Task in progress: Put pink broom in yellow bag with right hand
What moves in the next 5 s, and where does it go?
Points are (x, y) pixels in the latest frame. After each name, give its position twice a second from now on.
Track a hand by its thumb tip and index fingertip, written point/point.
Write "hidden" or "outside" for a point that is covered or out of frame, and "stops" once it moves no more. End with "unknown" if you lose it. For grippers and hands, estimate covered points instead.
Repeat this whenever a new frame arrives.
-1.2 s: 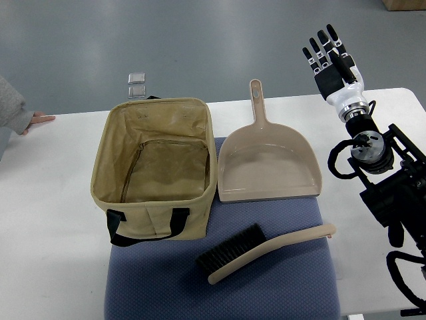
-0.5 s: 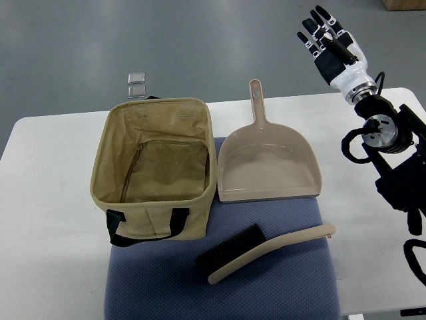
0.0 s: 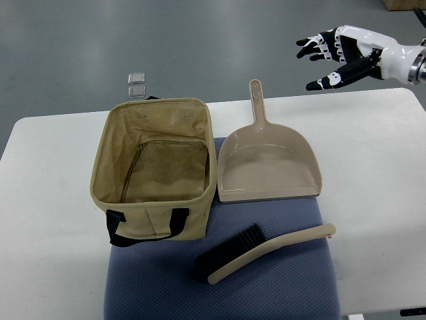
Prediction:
pink hand broom with black bristles: (260, 251) (260, 251) (260, 251) (260, 251) (260, 251) (260, 251) (260, 252) (262, 252) (270, 239) (288, 189) (299, 112)
white and black robot hand: (308, 87)/(298, 56) (310, 138)/(296, 109) (312, 189)/(295, 161) (315, 239)/(294, 214) (311, 245)/(293, 220) (307, 244)/(291, 225) (305, 244)/(292, 229) (305, 243)/(294, 231) (312, 224)/(301, 215) (334, 177)/(324, 166) (354, 99)/(342, 87)

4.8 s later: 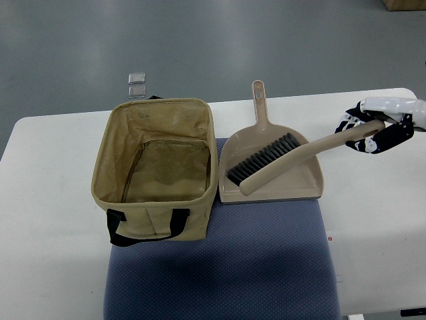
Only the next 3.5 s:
pink hand broom with black bristles: (297, 156) (274, 94) (209, 103) (171, 131) (167, 162) (172, 175) stops
white and black robot hand: (347, 143)/(335, 133) (330, 79)/(318, 66) (258, 82)/(247, 71) (212, 106)/(200, 96) (205, 122)/(190, 109) (234, 100)/(214, 78) (288, 66)/(279, 41) (335, 38)/(333, 11)

